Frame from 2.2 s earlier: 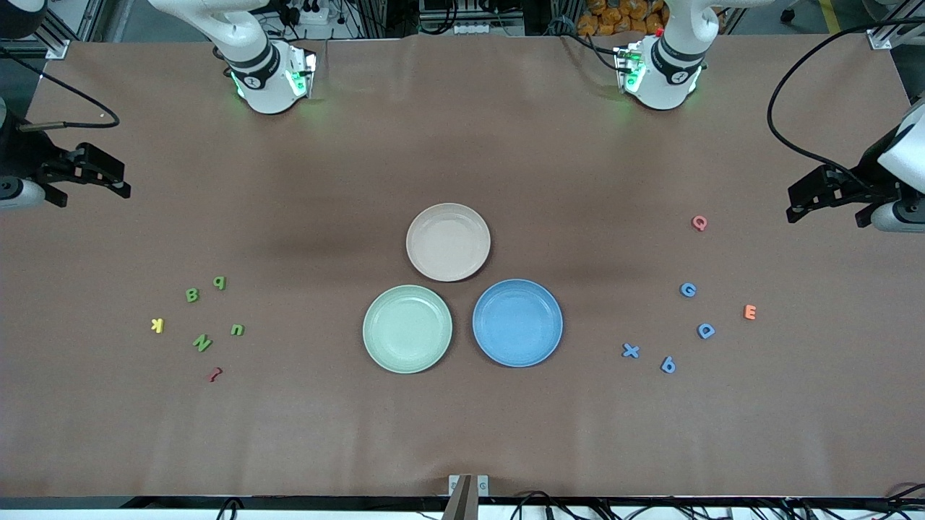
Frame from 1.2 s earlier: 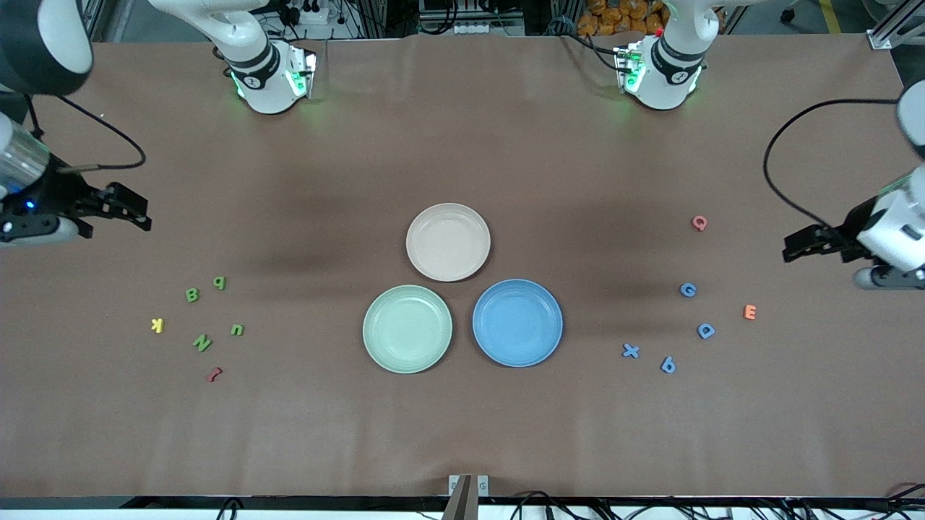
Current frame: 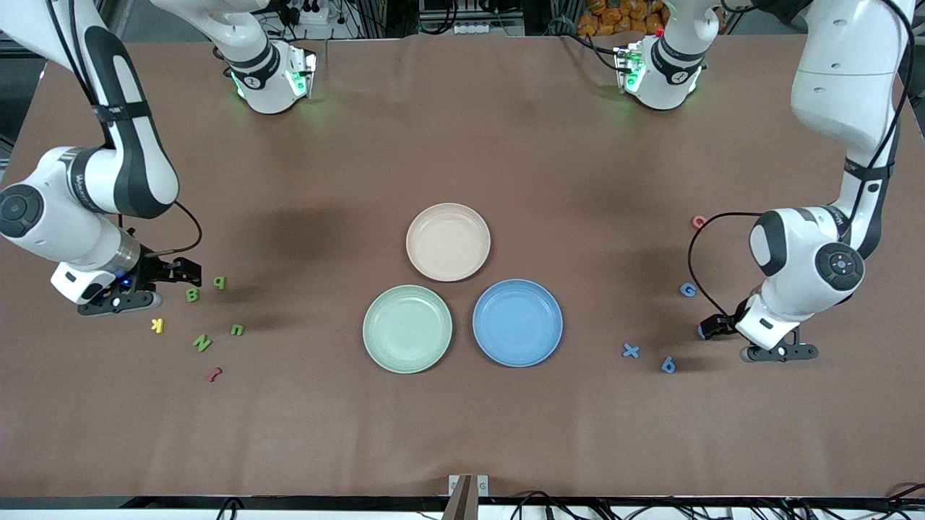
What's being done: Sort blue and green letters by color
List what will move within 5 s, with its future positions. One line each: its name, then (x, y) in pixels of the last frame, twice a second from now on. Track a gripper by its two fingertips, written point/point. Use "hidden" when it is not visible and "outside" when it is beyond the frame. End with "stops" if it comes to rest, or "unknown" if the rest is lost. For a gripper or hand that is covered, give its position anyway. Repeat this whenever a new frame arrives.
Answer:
robot's left gripper: (708, 337)/(748, 335) (686, 335)/(724, 332) (690, 334)/(728, 331) (688, 332)/(726, 329) (700, 333)/(717, 332) (699, 335)/(715, 332) (637, 324)/(651, 318) (537, 297)/(551, 290) (526, 315)/(537, 305) (520, 326)/(545, 306) (581, 330)/(617, 314)
robot's right gripper: (156, 290)/(198, 283) (169, 291)/(208, 284) (183, 288)/(217, 282) (190, 287)/(221, 282) (200, 286)/(230, 281) (202, 286)/(230, 281) (205, 286)/(231, 281) (208, 286)/(232, 281) (210, 286)/(230, 282) (216, 285)/(227, 284) (222, 287)/(232, 285)

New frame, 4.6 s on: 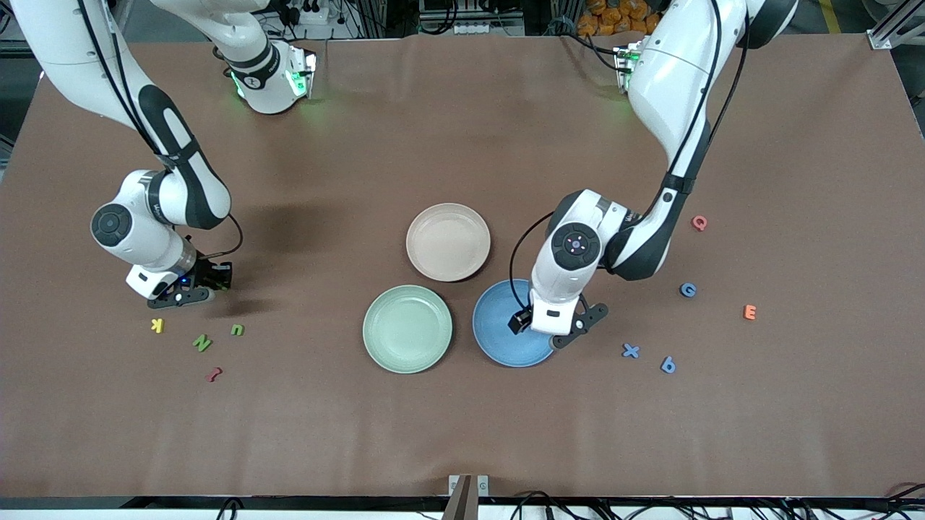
blue letter X: (630, 351) (630, 351) (630, 351) (630, 351) (630, 351) (630, 351) (630, 351) (628, 355) (617, 357) (568, 343) (507, 324)
green letter q: (220, 283) hidden hidden hidden hidden hidden (406, 318) stops
robot's left gripper: (521, 327)/(551, 305) (596, 335)/(633, 318) (636, 348)/(664, 320) (631, 372)/(642, 335) (624, 368)/(635, 333) (623, 367)/(635, 332) (625, 368)/(635, 337) (627, 363)/(632, 350) (620, 367)/(624, 356) (577, 357)/(583, 347) (500, 327)/(508, 319)
robot's right gripper: (216, 285)/(227, 284) (228, 288)/(238, 287) (255, 296)/(266, 296) (311, 303)/(321, 305) (353, 313)/(364, 315) (383, 312)/(393, 316) (399, 314)/(413, 319) (382, 316)/(417, 329) (336, 310)/(374, 322) (259, 311)/(300, 319) (225, 317)/(264, 320)

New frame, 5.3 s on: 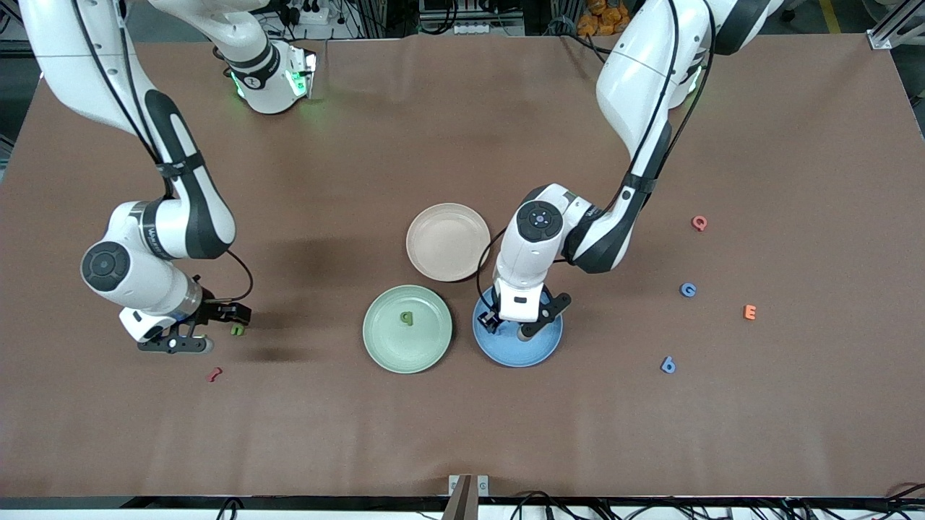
robot's left gripper: (492, 329)/(504, 319) (522, 342)/(554, 322) (623, 325)/(662, 314) (649, 291)/(686, 290) (677, 290)/(716, 301) (680, 296)/(718, 307) (676, 290)/(713, 302) (675, 289)/(711, 302) (682, 290)/(696, 293) (680, 298)/(695, 300) (608, 314)/(623, 312)
robot's right gripper: (208, 321)/(245, 321) (208, 323)/(238, 322) (215, 330)/(242, 329) (218, 330)/(243, 330) (223, 330)/(246, 329) (225, 330)/(246, 329) (231, 331)/(242, 330) (236, 332)/(247, 332) (256, 335)/(266, 335) (308, 331)/(319, 332) (345, 321)/(356, 323)

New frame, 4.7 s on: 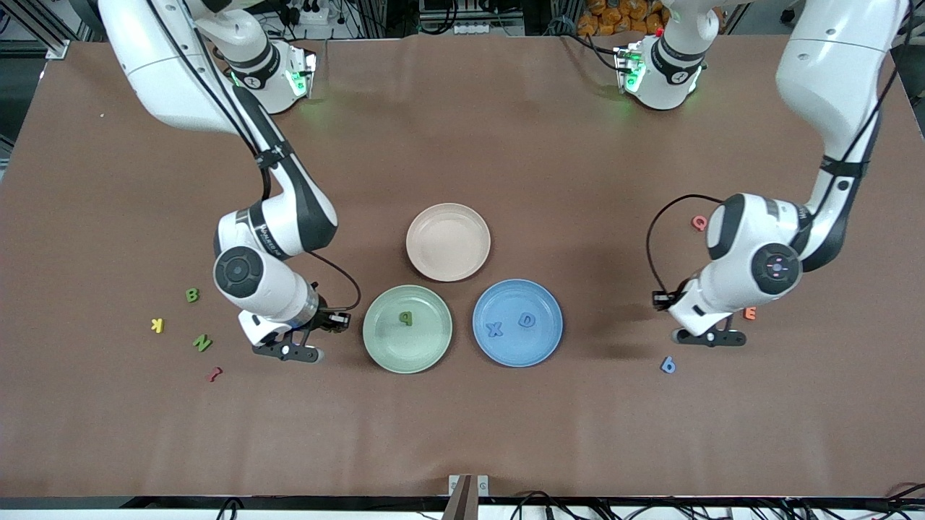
robot's left gripper: (660, 307)/(675, 308) (571, 312)/(585, 309) (518, 312)/(531, 308) (502, 307)/(530, 299) (571, 341)/(606, 328) (629, 356)/(665, 346) (651, 349)/(691, 351) (652, 349)/(691, 352) (661, 355)/(700, 357) (659, 362)/(698, 361) (655, 364)/(694, 362)
robot's right gripper: (328, 326)/(339, 328) (367, 315)/(378, 317) (395, 312)/(406, 315) (391, 316)/(401, 320) (376, 315)/(406, 325) (362, 321)/(398, 334) (307, 317)/(348, 326) (232, 322)/(276, 319) (187, 333)/(228, 318) (183, 337)/(223, 322) (172, 343)/(209, 326)

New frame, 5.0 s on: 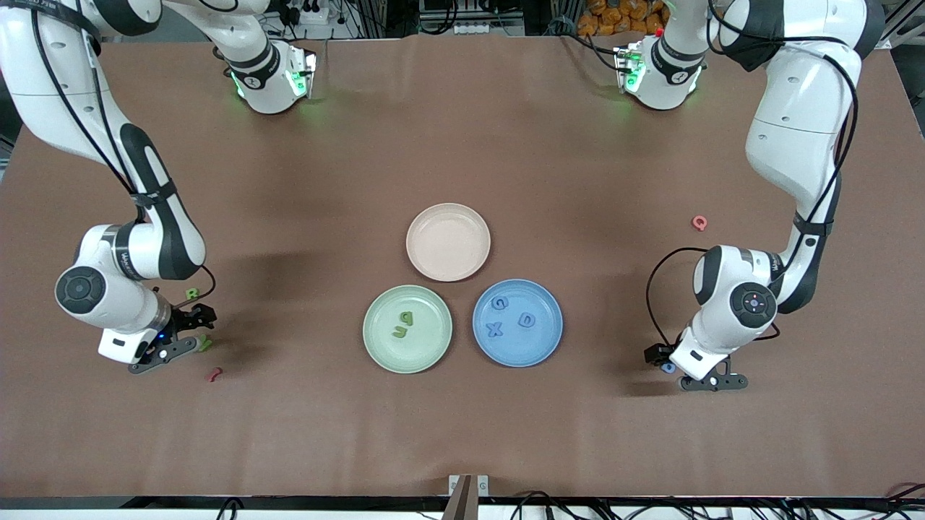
blue letter b: (668, 365) (668, 365) (668, 370) hidden hidden hidden hidden (526, 305) stops
robot's left gripper: (655, 364)/(694, 362) (664, 369)/(682, 366) (662, 374)/(676, 371) (603, 365)/(616, 360) (528, 337)/(541, 331) (516, 314)/(531, 308) (530, 320)/(567, 307) (644, 335)/(685, 322) (675, 312)/(715, 303) (619, 279)/(659, 269) (644, 272)/(688, 268)
robot's right gripper: (172, 343)/(209, 326) (182, 341)/(214, 326) (185, 341)/(215, 327) (185, 345)/(213, 330) (185, 348)/(211, 333) (187, 349)/(211, 336) (189, 349)/(212, 336) (192, 349)/(211, 338) (195, 350)/(208, 342) (205, 354)/(218, 347) (261, 356)/(275, 352)

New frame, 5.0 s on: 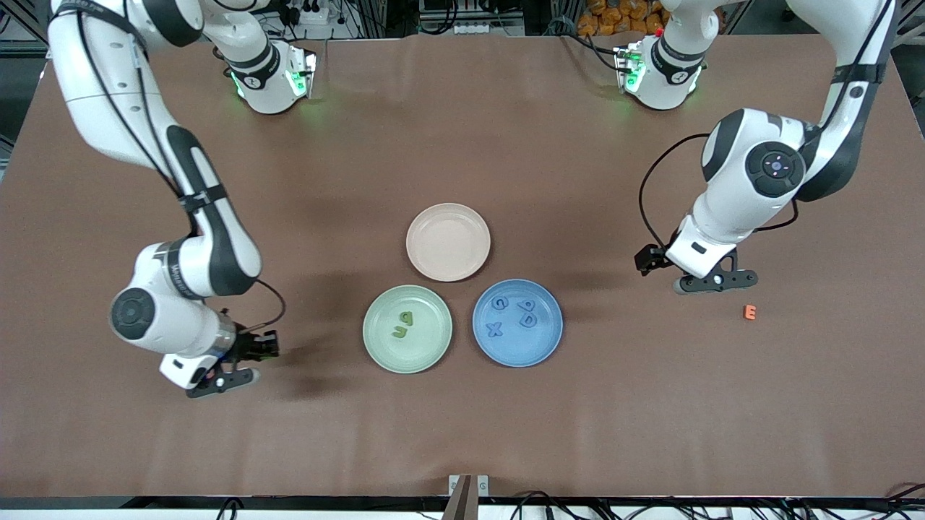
robot's left gripper: (644, 272)/(688, 268) (704, 266)/(756, 262) (737, 246)/(794, 246) (754, 242)/(811, 243) (772, 203)/(829, 201) (761, 215)/(816, 213) (757, 215)/(811, 213) (776, 179)/(833, 179) (781, 165)/(842, 168) (780, 170)/(841, 173) (781, 181)/(840, 183)
robot's right gripper: (261, 356)/(275, 352) (331, 339)/(346, 338) (378, 321)/(393, 322) (382, 317)/(410, 322) (352, 323)/(391, 334) (279, 313)/(323, 318) (208, 285)/(253, 285) (153, 281)/(198, 276) (148, 275)/(189, 269) (167, 286)/(204, 280) (170, 295)/(204, 289)

